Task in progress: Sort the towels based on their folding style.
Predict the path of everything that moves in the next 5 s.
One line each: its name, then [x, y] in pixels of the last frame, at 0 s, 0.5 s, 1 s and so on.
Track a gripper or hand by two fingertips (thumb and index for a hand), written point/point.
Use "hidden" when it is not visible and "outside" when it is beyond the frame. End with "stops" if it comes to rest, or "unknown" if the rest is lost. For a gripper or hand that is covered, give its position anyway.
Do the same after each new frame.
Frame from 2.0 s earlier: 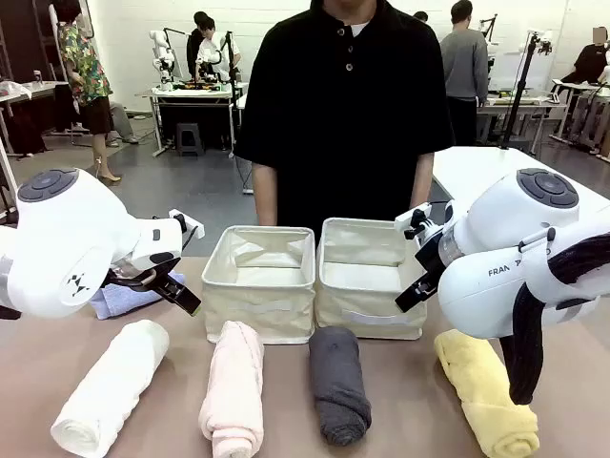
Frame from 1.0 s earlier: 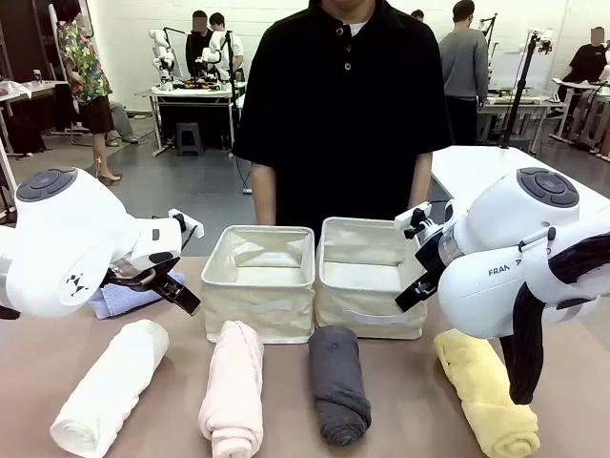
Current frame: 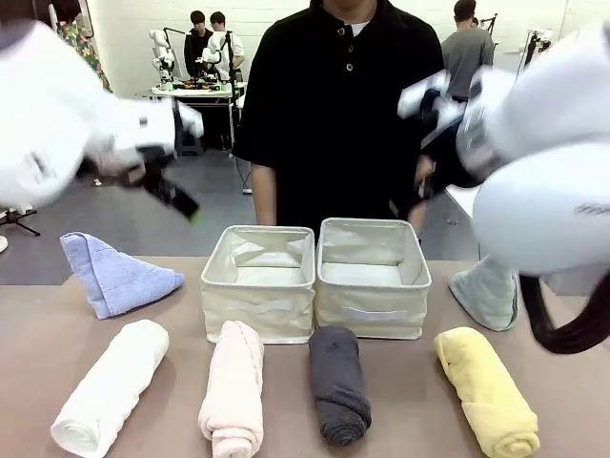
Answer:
hand on the left: outside outside outside outside outside [290, 227]/[281, 239] [224, 253]/[213, 269] [261, 225]/[258, 239] [254, 230]/[248, 242] [191, 290]/[161, 300] [154, 349]/[91, 354]
robot's left gripper: [196, 222]/[163, 199] [191, 138]/[154, 108] [189, 152]/[153, 124] [98, 130]/[91, 134] outside outside outside outside stops
robot's right gripper: [433, 185]/[393, 210] [466, 80]/[413, 112] [459, 99]/[408, 130] [556, 129]/[529, 121] outside outside outside outside outside stops

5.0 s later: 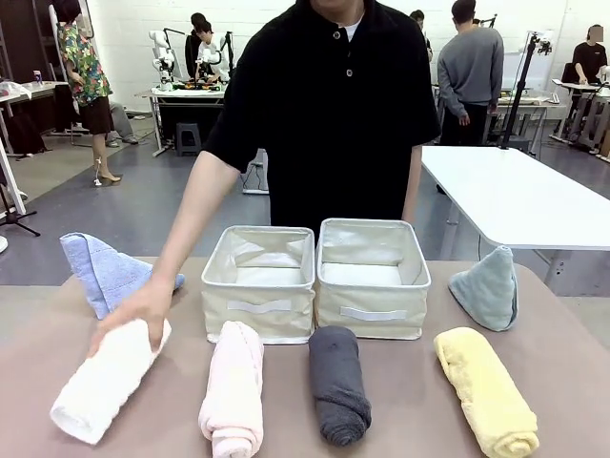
white rolled towel: [112, 378] [222, 244] [356, 238] [366, 261] [362, 264] stops
hand on the left: [154, 349]/[91, 354] [227, 206]/[187, 235] [327, 229]/[360, 233] [342, 252]/[374, 259] [343, 253]/[364, 256] [341, 219]/[361, 217] [274, 240]/[269, 254] outside outside outside outside
robot's left gripper: outside outside outside [13, 244]/[30, 244] [25, 240]/[38, 238] [36, 231]/[44, 220] [62, 240]/[64, 220] [75, 250]/[75, 233] [77, 257]/[78, 242] [78, 259]/[79, 249] [78, 255]/[78, 251]

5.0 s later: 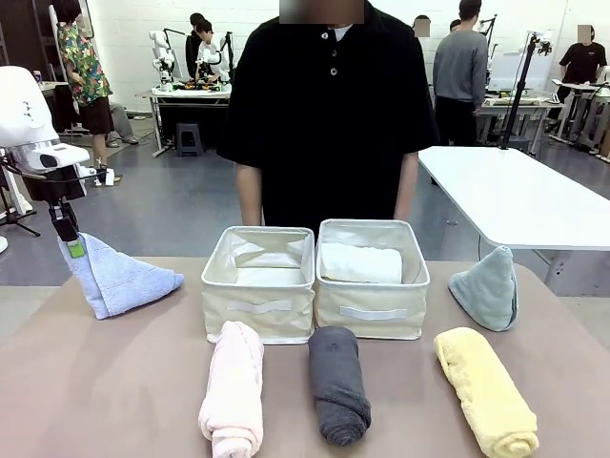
pink rolled towel: [234, 390] [234, 390] [233, 391] [232, 394] [290, 302] [354, 251] [366, 268] [365, 274] stops
blue triangle-folded towel: [114, 278] [70, 247] [30, 226] [8, 239] [5, 249] [5, 252] [17, 244] [78, 204] [110, 180] [100, 180] [194, 197]
hand on the left: outside outside [286, 238]/[277, 256] [265, 343]/[225, 384] [287, 274]/[264, 305] [339, 240]/[366, 240] [357, 252]/[391, 262] [341, 235]/[366, 237] [332, 225]/[351, 222] outside outside
robot's left gripper: [78, 255]/[78, 251] [67, 249]/[68, 247] outside outside outside outside outside outside/[1, 142] [61, 134]/[65, 132] [52, 134]/[57, 132] [156, 153]/[160, 150]

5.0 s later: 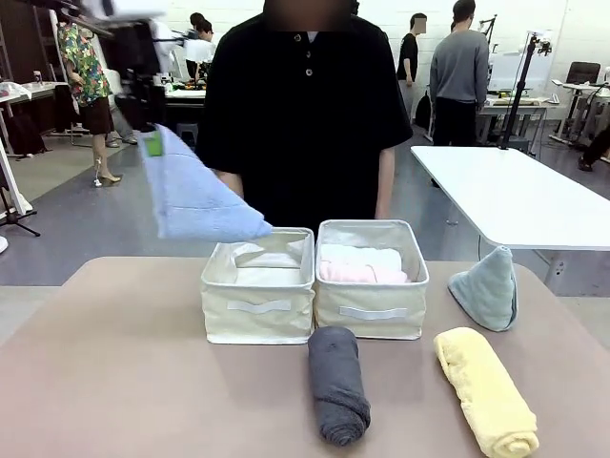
dark gray rolled towel: [339, 385] [339, 385] [339, 385] [339, 385] [339, 385] [339, 385] [339, 385] [352, 375] [381, 291] [378, 251] [364, 264]
blue triangle-folded towel: [194, 197] [243, 205] [245, 232] [245, 258] [242, 277] [239, 287] [237, 291] [238, 289] stops
hand on the right: outside outside outside outside [409, 240]/[413, 260] [355, 252]/[363, 276] [307, 355]/[337, 402] [324, 350]/[357, 395] [363, 266]/[393, 298] [370, 227]/[382, 268] [347, 251]/[359, 280]
robot's left gripper: [156, 153]/[160, 150] [210, 165]/[212, 162] [218, 192]/[221, 189] [225, 219]/[227, 215] [220, 244]/[223, 240] [217, 262]/[220, 258] [213, 270]/[218, 265] [207, 274]/[223, 260] [205, 271]/[227, 252] [191, 206]/[216, 187] [64, 162]/[95, 139]

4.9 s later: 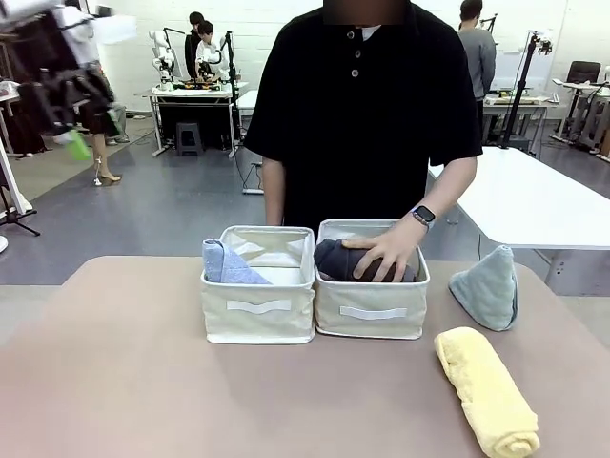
hand on the right: [343, 243]/[356, 277] [363, 281]/[374, 295] [358, 270]/[376, 284] outside outside outside outside [402, 240]/[408, 258] [433, 216]/[445, 240] [437, 372]/[506, 394] [459, 376]/[514, 413]
robot's left gripper: [82, 160]/[114, 138] [41, 175]/[73, 150] [42, 173]/[74, 149] outside/[38, 137] outside outside outside stops

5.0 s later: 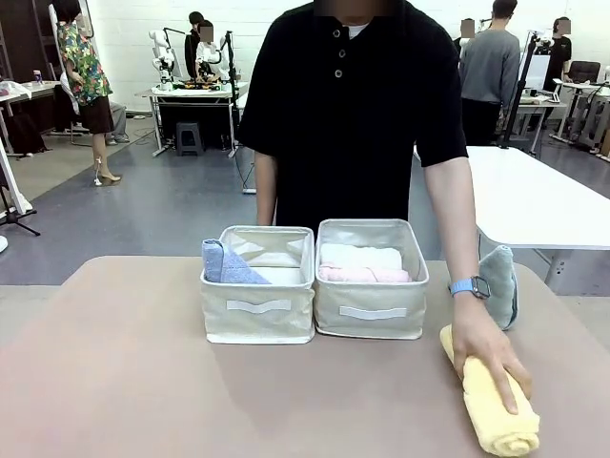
yellow rolled towel: [491, 390] [444, 268] [366, 231] [367, 249] stops
hand on the right: [459, 376]/[514, 413] [412, 246]/[459, 268] [338, 207]/[353, 237] [335, 236]/[353, 261] outside outside outside outside outside outside outside
robot's right gripper: outside outside outside [598, 268]/[580, 285] [598, 265]/[580, 283] [582, 249]/[548, 268] [534, 256]/[496, 278] [531, 247]/[492, 267] [525, 249]/[486, 266] [522, 264]/[489, 277] [516, 268]/[496, 277]

